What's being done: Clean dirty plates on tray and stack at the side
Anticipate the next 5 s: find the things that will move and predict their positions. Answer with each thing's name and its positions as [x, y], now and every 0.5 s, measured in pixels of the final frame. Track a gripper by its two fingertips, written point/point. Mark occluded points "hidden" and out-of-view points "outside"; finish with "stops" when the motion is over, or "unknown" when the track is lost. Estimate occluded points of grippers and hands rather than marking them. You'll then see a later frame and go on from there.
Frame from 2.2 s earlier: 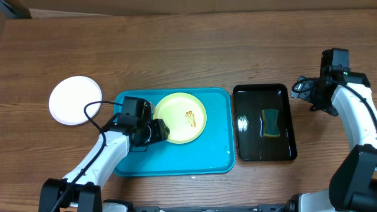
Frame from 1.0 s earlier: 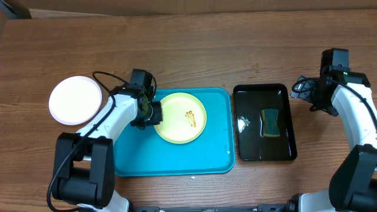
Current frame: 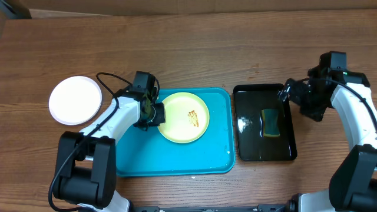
green and yellow sponge: [270, 122] [270, 122] [270, 122] [269, 124] [267, 126] [266, 126] [266, 126] stops
robot's right gripper: [278, 99]/[301, 116] [263, 120]/[288, 127] [263, 132]/[282, 138] [258, 133]/[276, 139] [265, 138]/[266, 139] [254, 125]/[274, 132] [263, 126]/[272, 129] [259, 114]/[281, 120] [260, 114]/[279, 120] [265, 117]/[269, 118] [259, 117]/[268, 120]

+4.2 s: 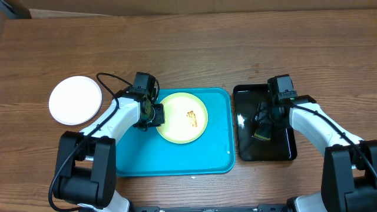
green and yellow sponge: [265, 126] [264, 125] [263, 124] [262, 124] [266, 127] [267, 127] [263, 122] [258, 116] [254, 111] hidden hidden
robot's left gripper: [154, 122]/[159, 121] [154, 122]/[159, 121] [153, 122]/[160, 121] [152, 122]/[161, 121] [156, 121]/[157, 121] [157, 121]/[157, 120] [157, 121]/[157, 121] [157, 120]/[157, 120] [161, 120]/[161, 120] stops
robot's right gripper: [261, 116]/[277, 120] [255, 115]/[273, 120] [252, 116]/[276, 123] [253, 124]/[274, 130] [267, 131]/[267, 131] [268, 132]/[268, 132] [270, 132]/[270, 132] [275, 128]/[275, 128] [243, 109]/[243, 109] [202, 114]/[202, 114] [206, 112]/[206, 112]

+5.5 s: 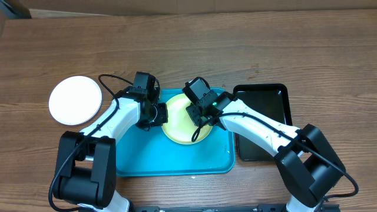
green and yellow sponge: hidden hidden hidden [197, 118] [198, 119] [198, 120] [196, 121] [187, 116] [184, 126] [185, 129] [194, 118]
robot's right gripper: [196, 112]/[211, 106] [204, 112]/[206, 111] [203, 116]/[203, 116] [196, 118]/[197, 118] [191, 110]/[191, 110] [201, 116]/[201, 116] [200, 123]/[200, 123] [188, 114]/[188, 114] [186, 125]/[186, 125] [188, 128]/[188, 128] [200, 116]/[200, 116]

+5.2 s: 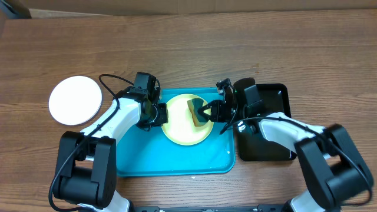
yellow plate: [187, 120] [187, 120] [187, 119] [187, 119] [187, 119] [187, 119] [187, 119] [185, 118] [182, 117] [180, 108] [210, 91]
green and yellow sponge: [199, 112] [244, 109] [267, 118] [267, 120] [267, 122] stops
robot's left gripper: [163, 121]/[163, 121] [163, 121]/[163, 121] [162, 121]/[162, 121] [162, 121]/[162, 121] [162, 121]/[162, 121] [161, 120]/[162, 120] [161, 120]/[162, 120] [161, 120]/[162, 120] [158, 120]/[158, 120] [154, 108]/[154, 108] [182, 88]/[182, 88]
robot's right gripper: [200, 111]/[200, 111] [247, 109]/[247, 109] [268, 116]/[276, 119] [263, 124]/[276, 128] [263, 130]/[275, 134] [261, 118]/[280, 123] [257, 123]/[280, 130] [267, 131]/[268, 131] [256, 120]/[283, 128] [262, 101]/[291, 110] [286, 97]/[312, 112]

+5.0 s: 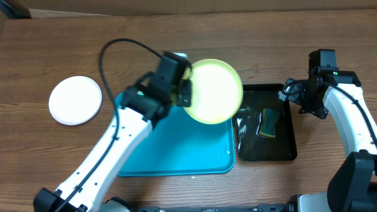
yellow plate: [210, 91] [241, 105] [249, 101] [257, 100] [266, 101] [274, 112] [259, 105] [185, 84] [109, 79] [65, 93] [74, 100]
robot's left gripper: [182, 88]/[182, 88] [213, 96]/[213, 96] [221, 91]/[221, 91] [235, 99]/[235, 99] [246, 92]/[246, 92] [263, 102]/[263, 102] [255, 97]/[255, 97] [187, 66]/[187, 66] [72, 98]/[72, 98] [40, 110]/[40, 109] [49, 115]/[55, 103]
robot's right gripper: [286, 97]/[312, 112] [286, 97]/[312, 112] [286, 87]/[312, 102] [311, 83]/[333, 103] [318, 84]/[339, 106] stops

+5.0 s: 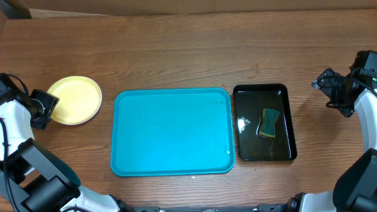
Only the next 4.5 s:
robot's left gripper: [49, 115]/[55, 103] [60, 88]/[76, 64] [73, 81]/[91, 58] stops
robot's right gripper: [318, 84]/[339, 106] [318, 84]/[339, 106] [318, 84]/[339, 106] [318, 84]/[339, 106] [318, 84]/[339, 106] [296, 65]/[324, 81] [316, 106]/[352, 100] [298, 116]/[330, 109] [272, 120]/[301, 117] [273, 122]/[306, 118]

